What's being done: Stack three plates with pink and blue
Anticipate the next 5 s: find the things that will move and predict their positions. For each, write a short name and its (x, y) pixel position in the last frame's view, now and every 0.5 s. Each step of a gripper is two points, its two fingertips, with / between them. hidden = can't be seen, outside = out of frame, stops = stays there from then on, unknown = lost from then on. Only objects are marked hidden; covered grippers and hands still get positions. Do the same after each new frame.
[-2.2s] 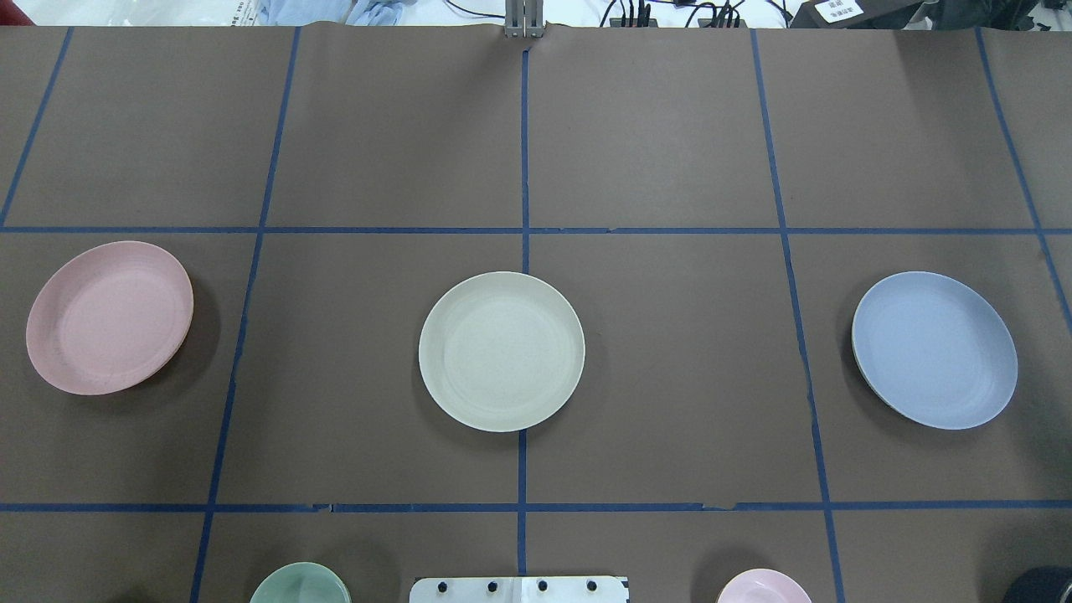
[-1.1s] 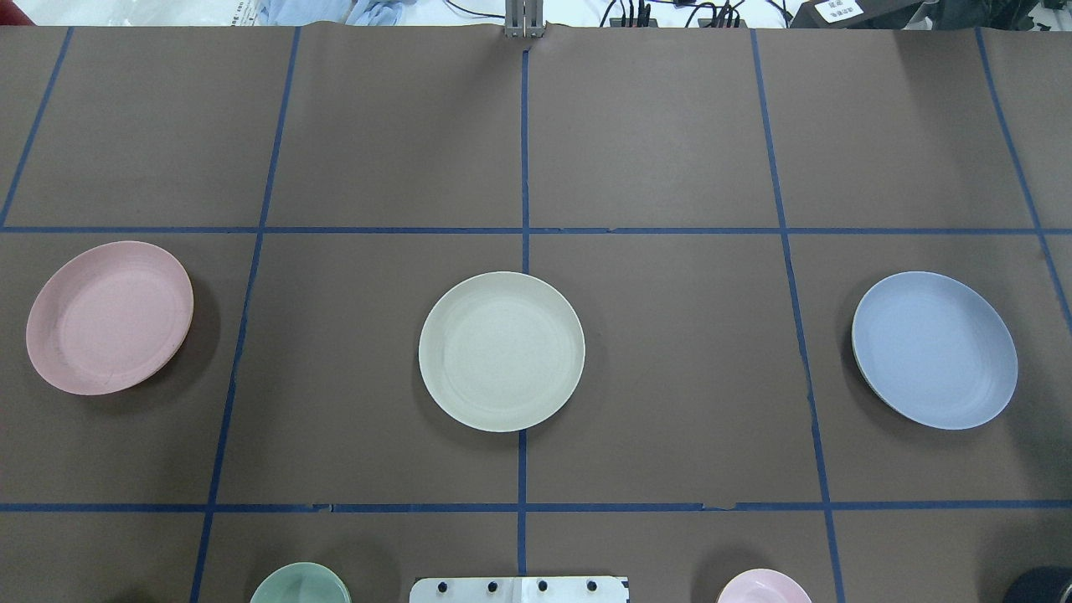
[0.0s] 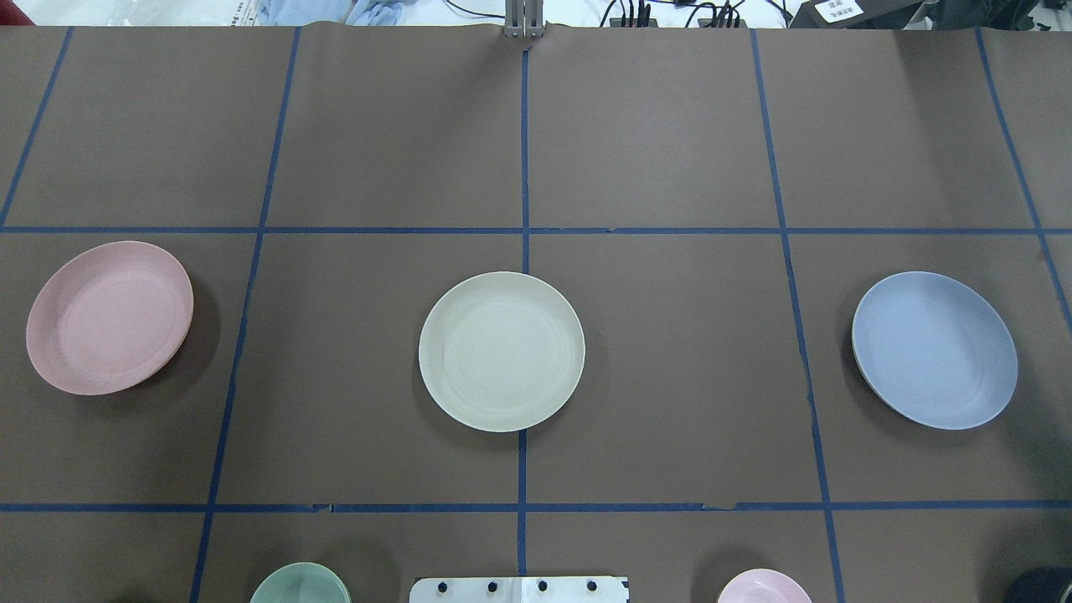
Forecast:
pink plate: (109, 317) (109, 317) (109, 317) (109, 317) (109, 317) (109, 317) (114, 314) (125, 310) (201, 279) (287, 256) (451, 305)
robot's left gripper: outside outside outside/(12, 273) outside/(41, 289) (14, 297)/(55, 303) (27, 299)/(62, 305) (43, 301)/(62, 304) (59, 298)/(62, 298) (114, 259)/(117, 259) (204, 251)/(207, 250) (358, 296)/(361, 296)

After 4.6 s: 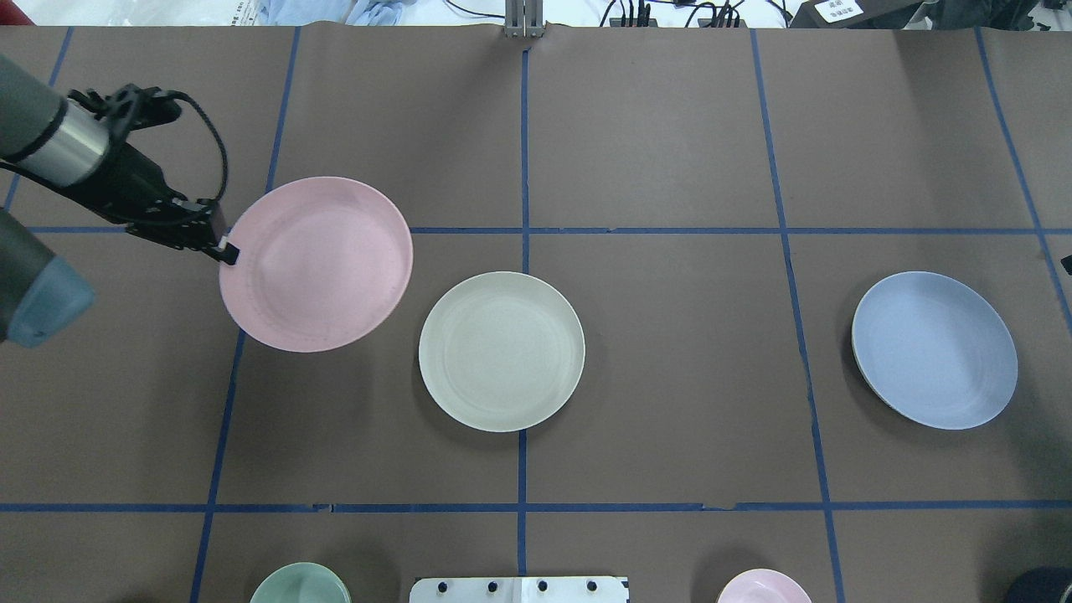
pink plate: (317, 263) (456, 309) (488, 334) (499, 348) stops
blue plate: (935, 350) (935, 350) (935, 350) (935, 350) (935, 350) (925, 343) (914, 335) (859, 315) (720, 268) (582, 291) (510, 327)
robot's left gripper: (233, 258)/(235, 257) (372, 302)/(374, 302) (402, 325)/(405, 325) (390, 330)/(426, 327) (353, 289)/(410, 279) (334, 265)/(392, 253) (330, 264)/(388, 252) (323, 268)/(381, 256) (300, 267)/(358, 255) (248, 232)/(305, 223) (236, 227)/(292, 220)
robot's right gripper: (1055, 264)/outside (1055, 264)/outside (1055, 265)/outside (1048, 267)/outside (987, 282)/(1041, 273) (961, 316)/(1011, 307) (961, 314)/(983, 310) (945, 300)/(948, 300) (819, 259)/(822, 260) (642, 300)/(644, 301) (583, 339)/(585, 340)

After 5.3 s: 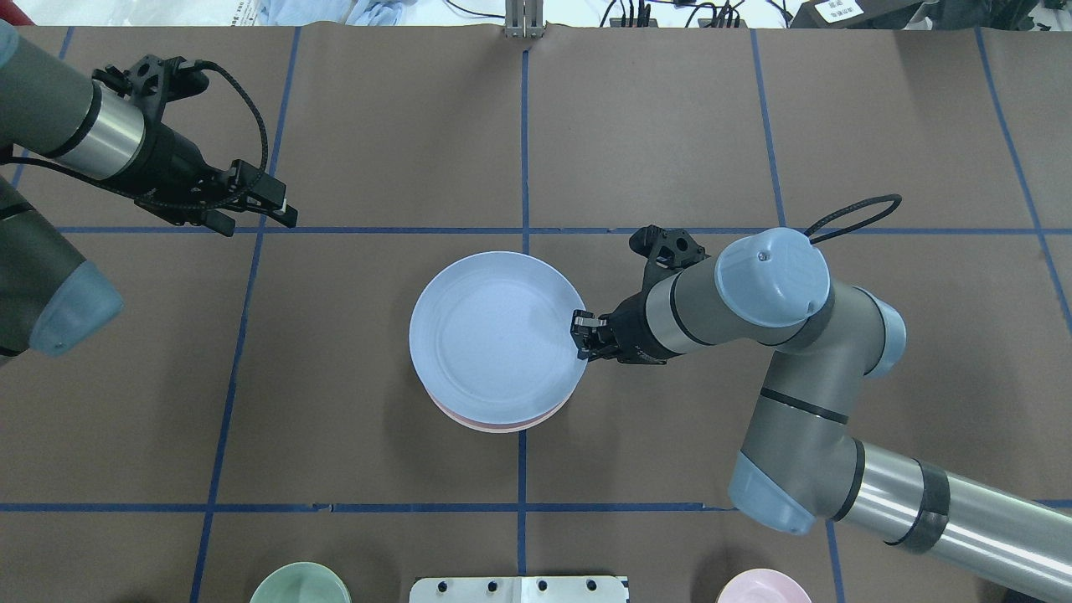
robot's left gripper: (235, 228)/(292, 220) (234, 228)/(290, 221) (161, 224)/(214, 229) (1, 195)/(53, 216) outside outside outside outside outside outside outside
robot's right gripper: (576, 346)/(580, 347) (568, 336)/(600, 346) (692, 279)/(748, 293) (898, 251)/(955, 252) (1039, 224)/outside outside outside outside (1070, 189)/outside outside outside

